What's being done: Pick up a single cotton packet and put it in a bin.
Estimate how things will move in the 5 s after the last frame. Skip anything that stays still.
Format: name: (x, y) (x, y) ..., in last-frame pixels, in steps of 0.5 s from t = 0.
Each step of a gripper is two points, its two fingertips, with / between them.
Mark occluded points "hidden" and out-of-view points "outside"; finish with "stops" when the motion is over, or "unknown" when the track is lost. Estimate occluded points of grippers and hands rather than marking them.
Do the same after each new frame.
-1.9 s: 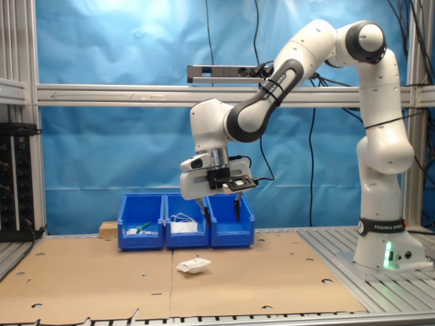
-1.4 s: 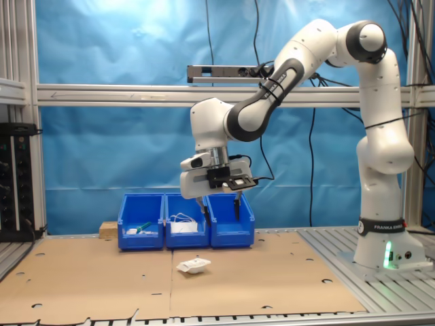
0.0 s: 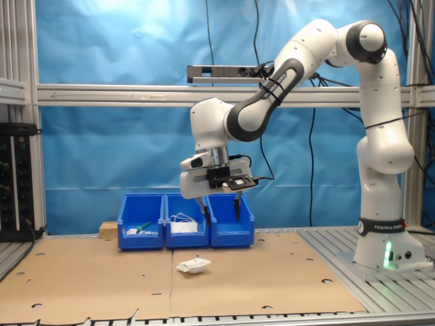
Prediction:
robot gripper: (209, 226)/(238, 219) (209, 226)/(238, 219) (209, 226)/(238, 219) (207, 226)/(236, 219) (202, 225)/(230, 219) (195, 227)/(222, 222) (192, 234)/(218, 228) (190, 243)/(214, 236) (187, 249)/(211, 242) (184, 255)/(209, 249) (181, 261)/(206, 255)

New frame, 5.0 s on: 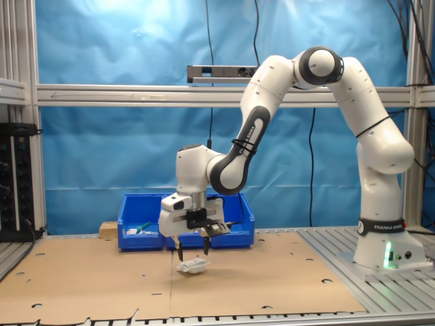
robot gripper: (181, 261)/(206, 255) (183, 270)/(208, 263) (182, 276)/(207, 267) (179, 275)/(203, 267) (179, 275)/(203, 267) (179, 275)/(203, 267) (179, 275)/(203, 267) (182, 275)/(200, 268) (186, 273)/(196, 269) (190, 272)/(193, 270) (190, 272)/(193, 270)

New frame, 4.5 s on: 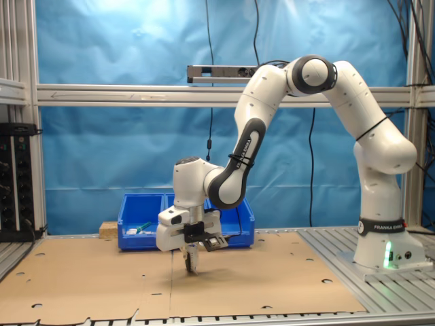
white cotton packet: (192, 259) (192, 259) (190, 252) (188, 210) (194, 177) (207, 170) (216, 166) (221, 168) (226, 170) stops
robot gripper: (190, 272)/(193, 270) (190, 272)/(193, 270) (187, 265)/(190, 264) (184, 223)/(188, 221) (190, 190)/(194, 189) (205, 182)/(208, 181) (214, 179)/(217, 177) (220, 180)/(223, 179) (224, 182)/(228, 181) stops

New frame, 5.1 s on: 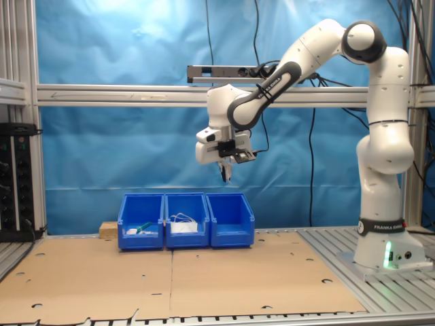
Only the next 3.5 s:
white cotton packet: (226, 170) (226, 170) (227, 172) (232, 230) stops
robot gripper: (225, 182)/(228, 181) (225, 182)/(228, 181) (224, 182)/(230, 181) (217, 183)/(236, 179) stops

